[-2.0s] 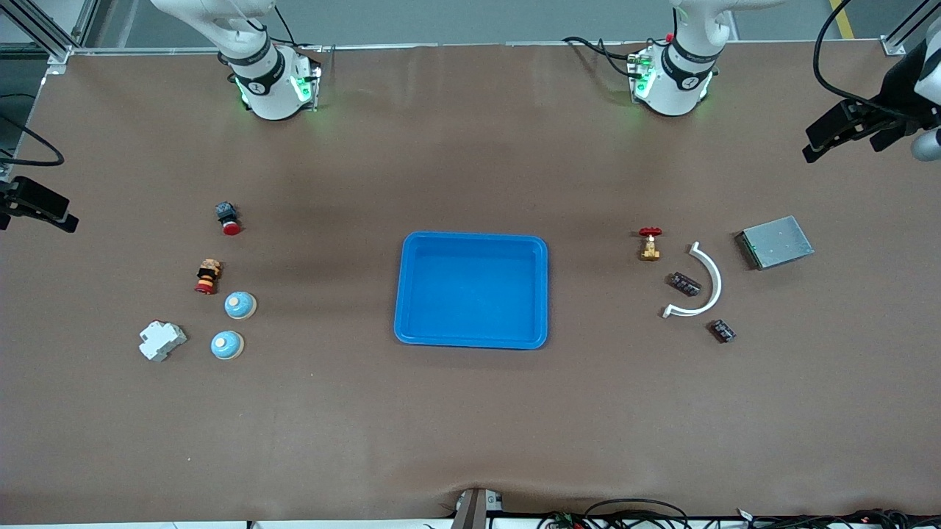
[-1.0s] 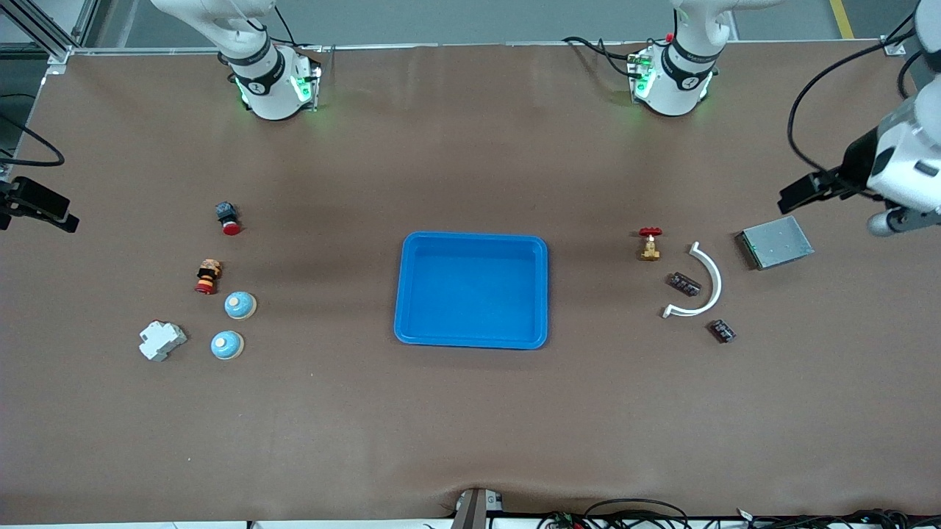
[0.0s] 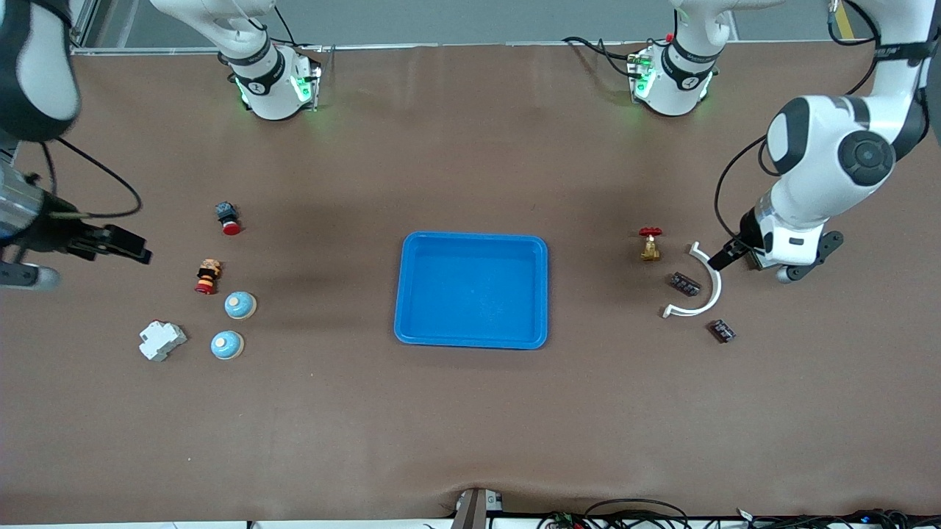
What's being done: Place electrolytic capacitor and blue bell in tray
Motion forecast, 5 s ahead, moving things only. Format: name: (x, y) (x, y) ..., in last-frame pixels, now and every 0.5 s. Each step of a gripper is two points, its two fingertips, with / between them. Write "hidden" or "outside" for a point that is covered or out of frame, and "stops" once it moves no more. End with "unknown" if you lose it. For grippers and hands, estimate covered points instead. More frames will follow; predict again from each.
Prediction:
light blue bell: (240, 304) (240, 304) (240, 304) (240, 304) (240, 304) (240, 304) (249, 305) (287, 299) (344, 285) (392, 272) (425, 268)
black electrolytic capacitor: (685, 284) (685, 284) (685, 284) (685, 284) (679, 288) (638, 305) (563, 300) (510, 286) (495, 280) (507, 280) (514, 275)
robot's left gripper: (713, 267)/(742, 242) (695, 287)/(716, 262) (686, 296)/(702, 270) (678, 293)/(691, 274) (677, 293)/(683, 283) (635, 314)/(641, 303) (549, 307)/(553, 295) (506, 288)/(512, 277) (490, 287)/(495, 276) (507, 282)/(511, 271) (524, 305)/(534, 271)
robot's right gripper: (100, 257)/(150, 260) (164, 277)/(205, 280) (197, 294)/(234, 298) (224, 304)/(259, 309) (225, 306)/(260, 311) (229, 307)/(256, 311) (237, 308)/(262, 311) (277, 297)/(303, 302) (335, 282)/(361, 291) (389, 260)/(413, 271) (418, 261)/(440, 273)

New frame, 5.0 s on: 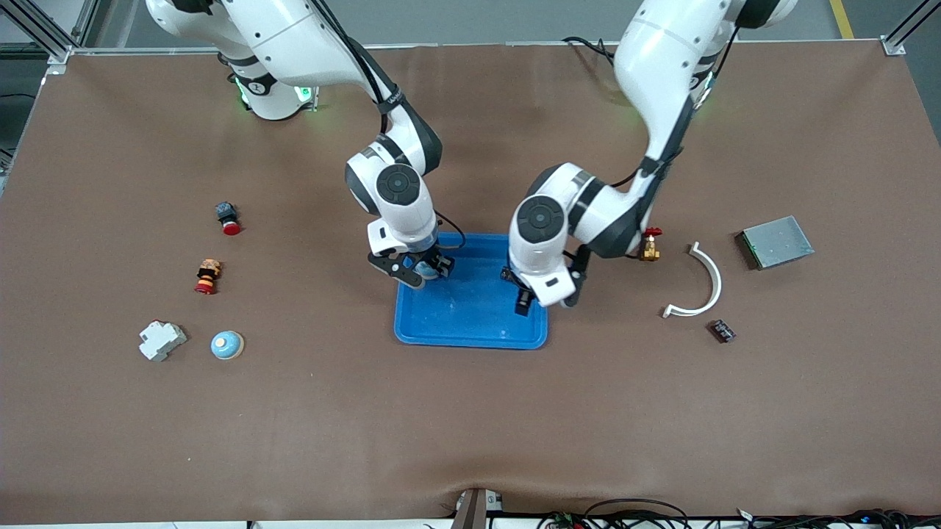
black electrolytic capacitor: (722, 331) (722, 331) (722, 331) (722, 331) (722, 331) (719, 332) (708, 335) (698, 339) (650, 334) (598, 327) (556, 322)
robot's left gripper: (527, 306)/(537, 271) (622, 312)/(641, 270) (706, 317)/(730, 280) (740, 326)/(765, 292) (729, 343)/(751, 317) (717, 343)/(731, 326) (725, 332)/(734, 322) (700, 334)/(708, 321) (648, 329)/(654, 315) (589, 317)/(595, 303) (552, 316)/(557, 302)
robot's right gripper: (419, 261)/(441, 273) (423, 267)/(445, 280) (422, 266)/(450, 282) (421, 262)/(454, 281) (379, 277)/(417, 292) (316, 299)/(358, 310) (259, 311)/(300, 317) (218, 324)/(259, 327) (184, 339)/(226, 339) (195, 344)/(235, 344) (198, 344)/(238, 344)

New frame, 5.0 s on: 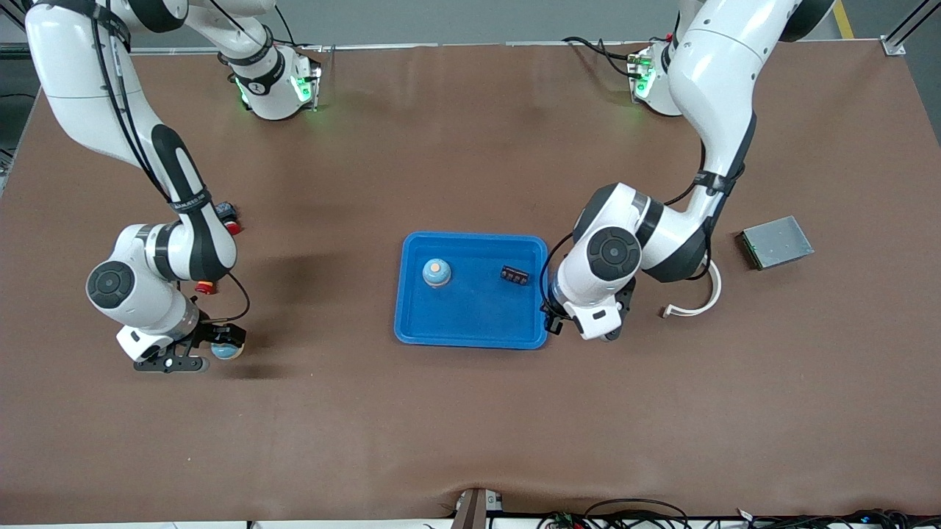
light blue bell: (226, 345) (226, 345) (230, 346) (242, 348) (257, 349) (321, 334) (371, 318) (401, 307) (412, 309) (423, 311) (428, 312)
black electrolytic capacitor: (554, 322) (535, 322) (521, 321) (518, 320) (514, 319) (509, 314) stops
robot's left gripper: (551, 316)/(556, 302) (531, 323)/(536, 309) (516, 323)/(521, 310) (515, 324)/(521, 311) (512, 320)/(517, 307) (507, 315)/(513, 303) (508, 313)/(516, 296) (531, 334)/(547, 296) (645, 336)/(674, 299) (751, 315)/(795, 287) (808, 237)/(869, 220)
robot's right gripper: (198, 344)/(238, 344) (202, 346)/(241, 345) (208, 347)/(236, 345) (211, 349)/(237, 347) (243, 349)/(269, 350) (309, 331)/(334, 337) (356, 313)/(380, 324) (388, 297)/(410, 311) (403, 305)/(424, 319) (419, 301)/(439, 316) (419, 302)/(439, 317)

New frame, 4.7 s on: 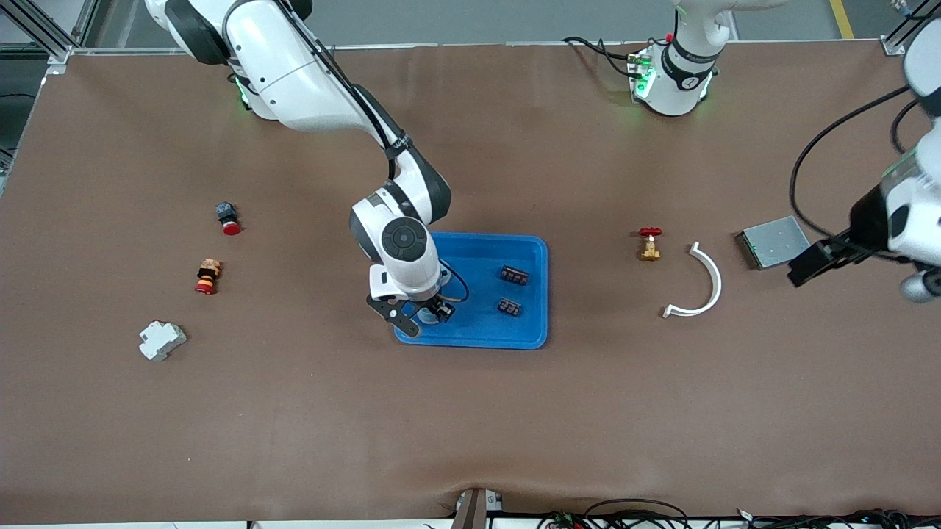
robot's left gripper: (794, 282)/(848, 260) (808, 200)/(872, 185) (812, 174)/(878, 161) (809, 170)/(874, 157) (804, 179)/(868, 167) (787, 168)/(848, 158) (787, 160)/(848, 150) (793, 162)/(855, 151) (794, 169)/(856, 159) stops
robot's right gripper: (420, 301)/(440, 316) (420, 304)/(439, 319) (416, 303)/(442, 321) (413, 299)/(444, 322) (407, 303)/(440, 325) (391, 301)/(427, 322) (391, 290)/(429, 311) (331, 271)/(378, 284) (227, 267)/(282, 270) (109, 241)/(168, 241) (60, 234)/(120, 236)

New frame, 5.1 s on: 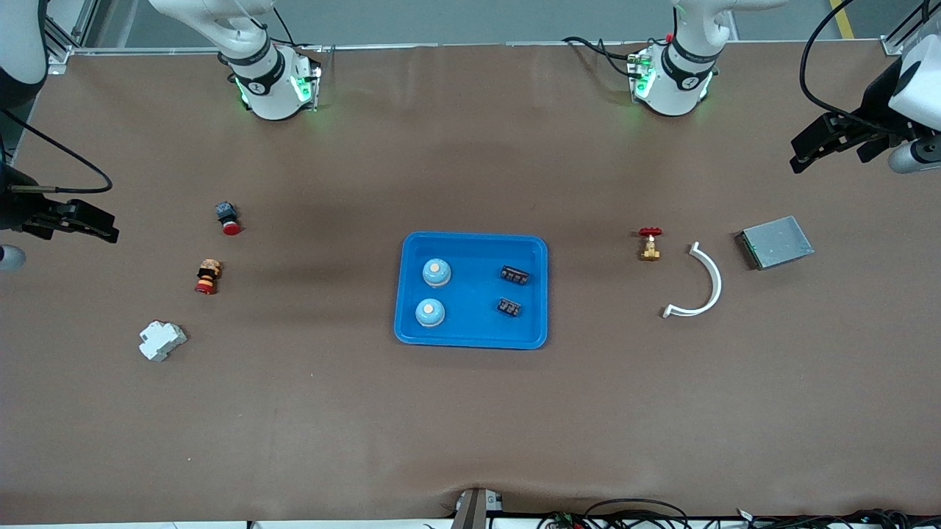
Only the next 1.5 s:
robot's right gripper: (55, 234)/(115, 237) (37, 240)/(97, 245) (13, 235)/(75, 240) (31, 238)/(88, 241)

